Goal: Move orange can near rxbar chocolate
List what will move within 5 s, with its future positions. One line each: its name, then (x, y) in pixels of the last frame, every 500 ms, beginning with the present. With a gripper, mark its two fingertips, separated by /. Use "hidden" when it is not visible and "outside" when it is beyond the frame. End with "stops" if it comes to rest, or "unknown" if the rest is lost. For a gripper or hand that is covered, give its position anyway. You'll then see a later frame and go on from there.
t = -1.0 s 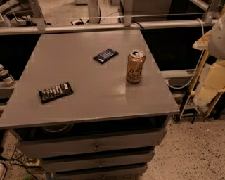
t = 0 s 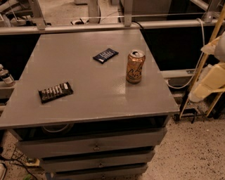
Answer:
orange soda can: (135, 67) (135, 67) (135, 67) (135, 67) (135, 67) (135, 67) (135, 67) (134, 66) (134, 60) (133, 59) (117, 64)
robot gripper: (192, 99)/(202, 50) (173, 86)/(186, 46) (156, 77)/(170, 41) (148, 75)/(161, 43) (141, 73)/(153, 43) (137, 72)/(148, 46) (134, 70)/(142, 50) (131, 67)/(139, 50) (131, 62)/(137, 45) (130, 61)/(136, 44) (115, 67)/(119, 48)

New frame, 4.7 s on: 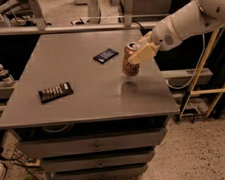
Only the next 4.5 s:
orange soda can: (132, 58) (109, 67) (86, 75) (79, 76) (76, 76) stops
robot gripper: (130, 61)/(136, 43) (108, 69)/(110, 51) (85, 78)/(85, 58) (79, 78)/(77, 59) (75, 80)/(75, 59) (75, 81)/(75, 60) (75, 81)/(75, 60) (77, 85)/(73, 59) (88, 85)/(79, 56) (97, 84)/(86, 52)

